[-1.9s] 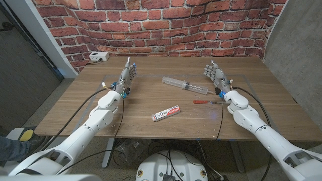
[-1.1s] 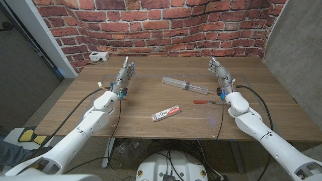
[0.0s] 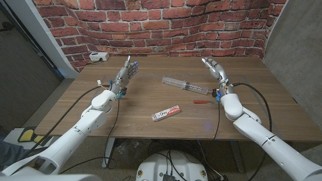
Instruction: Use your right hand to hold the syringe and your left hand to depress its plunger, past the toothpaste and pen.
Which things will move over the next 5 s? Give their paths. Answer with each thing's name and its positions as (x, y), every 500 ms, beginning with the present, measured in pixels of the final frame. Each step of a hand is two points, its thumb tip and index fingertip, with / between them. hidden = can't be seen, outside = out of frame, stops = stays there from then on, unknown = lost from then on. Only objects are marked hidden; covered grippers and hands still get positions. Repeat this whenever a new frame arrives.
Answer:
right robot hand: (202, 59)/(205, 58) (197, 59)/(203, 56) (194, 63)/(202, 57) (191, 66)/(200, 58) (190, 69)/(199, 60) (189, 73)/(196, 63) (189, 77)/(196, 67) (188, 81)/(195, 71) (187, 84)/(194, 75) (186, 87)/(194, 77) (187, 89)/(194, 79)

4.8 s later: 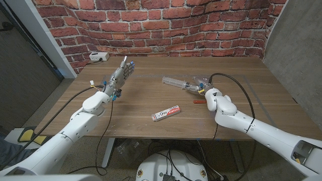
large clear plastic syringe: (186, 86) (186, 86) (186, 86) (186, 86) (186, 85) (186, 84) (186, 84) (186, 80) (186, 75) (185, 70) (183, 66)
right robot hand: (186, 88)/(194, 78) (187, 90)/(194, 80) (189, 91)/(194, 81) (190, 92)/(194, 82) (190, 91)/(194, 81) (190, 91)/(194, 80) (189, 90)/(193, 80) (189, 87)/(193, 77) (189, 84)/(193, 73) (188, 79)/(193, 69) (187, 75)/(192, 64)

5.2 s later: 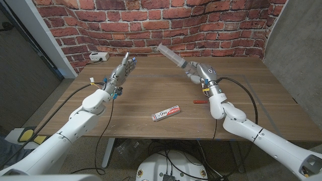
large clear plastic syringe: (183, 64) (182, 65) (182, 66) (181, 66) (178, 66) (176, 66) (176, 66) (176, 65) (176, 66) (177, 66) (179, 66)
left robot hand: (128, 53)/(134, 58) (129, 50)/(135, 54) (131, 48)/(135, 50) (134, 45)/(137, 47) (138, 43)/(141, 45) (143, 42)/(145, 44) (146, 43)/(148, 44) (149, 43)/(150, 44) (150, 42)/(152, 43) (153, 43)/(155, 44) (156, 45)/(158, 46)
right robot hand: (186, 73)/(191, 63) (186, 74)/(190, 64) (186, 75)/(190, 65) (185, 76)/(189, 65) (183, 76)/(187, 65) (181, 76)/(185, 65) (180, 76)/(184, 64) stops

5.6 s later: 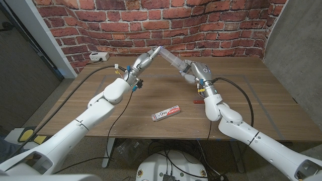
large clear plastic syringe: (181, 65) (183, 66) (184, 67) (185, 68) (186, 68) (187, 68) (186, 69) (186, 69) (186, 69) (188, 68) (191, 67)
left robot hand: (160, 47)/(162, 47) (163, 49)/(165, 49) (167, 51)/(168, 51) (169, 53)/(170, 53) (171, 53)/(172, 54) (171, 54)/(172, 54) (171, 54)/(172, 55) (170, 55)/(172, 55) (168, 54)/(169, 55) (163, 54)/(165, 55) (155, 53)/(157, 55)
right robot hand: (181, 72)/(185, 61) (180, 73)/(184, 60) (180, 73)/(184, 60) (180, 73)/(184, 60) (180, 72)/(184, 60) (181, 72)/(184, 60) (180, 72)/(184, 60) (180, 72)/(184, 60) (181, 72)/(185, 60) (183, 71)/(187, 60) (186, 70)/(191, 59)

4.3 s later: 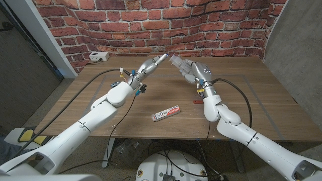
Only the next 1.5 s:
large clear plastic syringe: (187, 69) (190, 67) (193, 66) (196, 65)
left robot hand: (167, 54)/(168, 55) (158, 53)/(160, 55) (150, 52)/(152, 54) (144, 51)/(146, 54)
right robot hand: (181, 72)/(186, 60) (185, 71)/(189, 59) (189, 70)/(193, 59) (192, 69)/(196, 58)

